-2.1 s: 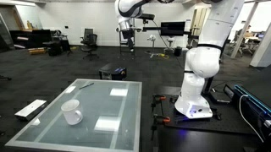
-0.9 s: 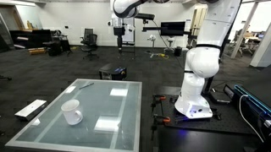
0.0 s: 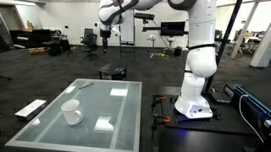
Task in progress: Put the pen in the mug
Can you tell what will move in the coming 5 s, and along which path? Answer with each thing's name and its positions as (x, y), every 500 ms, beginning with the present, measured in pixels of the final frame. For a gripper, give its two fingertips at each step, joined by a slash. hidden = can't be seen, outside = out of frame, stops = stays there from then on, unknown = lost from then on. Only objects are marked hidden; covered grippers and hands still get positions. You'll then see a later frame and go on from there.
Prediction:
gripper: (104, 49)/(105, 53) (98, 55)/(99, 60) (98, 56)/(98, 60) (95, 59)/(95, 63) (90, 65)/(92, 70) (88, 72)/(91, 76) (90, 77)/(92, 81) (89, 79)/(92, 83) (88, 80)/(90, 84) (88, 81)/(91, 86) (89, 84)/(91, 87)

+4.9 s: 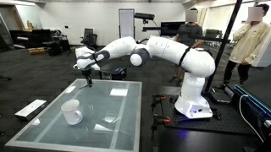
black pen: (86, 86) (87, 86) (83, 80) (79, 71) (77, 66) (76, 68) (73, 71) (69, 73) (70, 70) (72, 70) (73, 69)
gripper: (89, 83)/(91, 87) (89, 85)/(90, 85) (86, 79)/(86, 79) (82, 69)/(82, 70) (81, 65)/(81, 66) (81, 67)/(81, 67) (77, 71)/(77, 72) (73, 72)/(73, 73) (73, 69)/(73, 70) (76, 70)/(76, 71) (77, 69)/(77, 70)

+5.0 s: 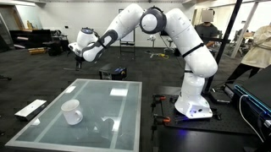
black pen: (73, 69) (73, 67) (78, 71) (81, 73) (72, 75) (60, 77) (59, 81) (60, 86) (61, 90) (64, 93) (68, 99)
gripper: (77, 69)/(77, 70) (77, 67)/(77, 68) (82, 70)/(82, 71) (86, 72)/(86, 73) (77, 74)/(77, 76) (65, 77)/(65, 78) (63, 80)/(63, 81) (63, 87)/(64, 88) (64, 92)/(66, 92) (67, 94)/(68, 94) (70, 97)/(71, 98)

